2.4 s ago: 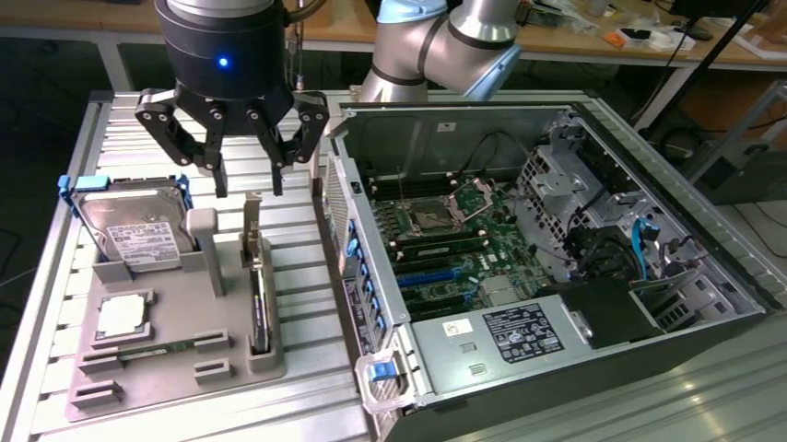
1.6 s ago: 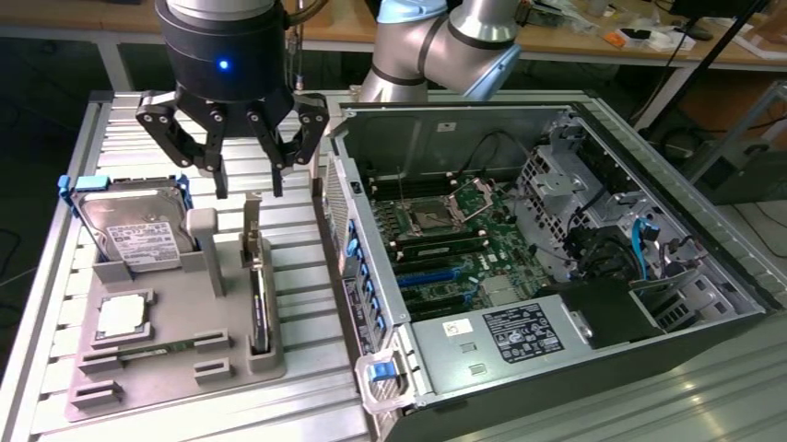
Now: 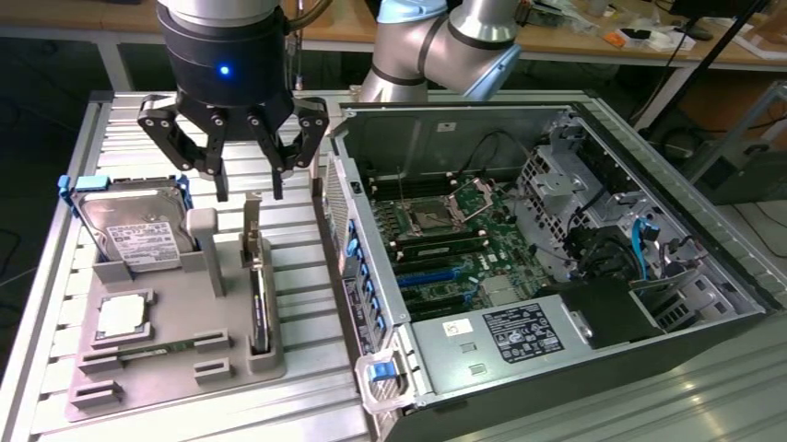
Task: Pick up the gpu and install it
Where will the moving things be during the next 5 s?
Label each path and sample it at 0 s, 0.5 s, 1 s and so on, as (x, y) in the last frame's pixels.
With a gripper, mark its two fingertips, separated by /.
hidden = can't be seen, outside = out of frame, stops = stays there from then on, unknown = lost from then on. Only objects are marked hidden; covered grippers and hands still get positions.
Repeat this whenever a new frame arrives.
gripper: (275, 191)/(226, 193) (275, 192)/(227, 194) (276, 193)/(227, 195) (276, 194)/(227, 196) (276, 194)/(227, 196) (276, 195)/(227, 197) (276, 198)/(228, 200) (276, 200)/(228, 202) (276, 205)/(229, 207) stops

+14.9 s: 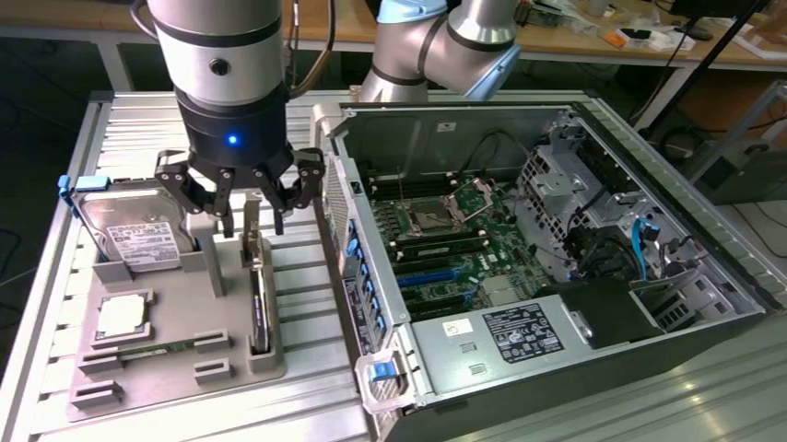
gripper: (277, 227)/(232, 230) (277, 228)/(232, 230) (277, 228)/(233, 231) (277, 229)/(233, 232) (277, 230)/(233, 233) (277, 235)/(233, 238) (278, 242)/(233, 245) (279, 249)/(233, 252) (279, 257)/(233, 260) (279, 263)/(232, 267) (279, 268)/(232, 272)

